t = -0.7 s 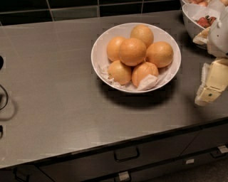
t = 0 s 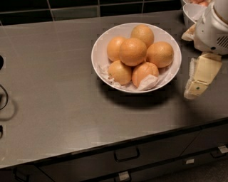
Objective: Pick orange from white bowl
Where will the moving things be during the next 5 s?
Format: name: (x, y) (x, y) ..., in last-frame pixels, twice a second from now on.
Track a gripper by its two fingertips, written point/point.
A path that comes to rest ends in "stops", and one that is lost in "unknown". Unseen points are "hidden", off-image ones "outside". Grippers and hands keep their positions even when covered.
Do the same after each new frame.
robot gripper: (189, 97)/(183, 38) (175, 84)/(167, 28) (167, 77)/(158, 23) (162, 73)/(153, 20) (154, 71)/(146, 21) (146, 72)/(140, 24) (139, 72)/(134, 30) (134, 70)/(130, 35) (131, 65)/(129, 37) (131, 67)/(128, 39) (129, 67)/(127, 40)

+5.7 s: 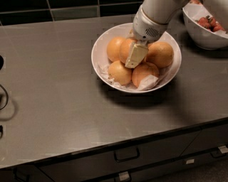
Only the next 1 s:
robot gripper: (129, 66)/(127, 41) (131, 66)/(127, 38) (133, 66)/(127, 35)

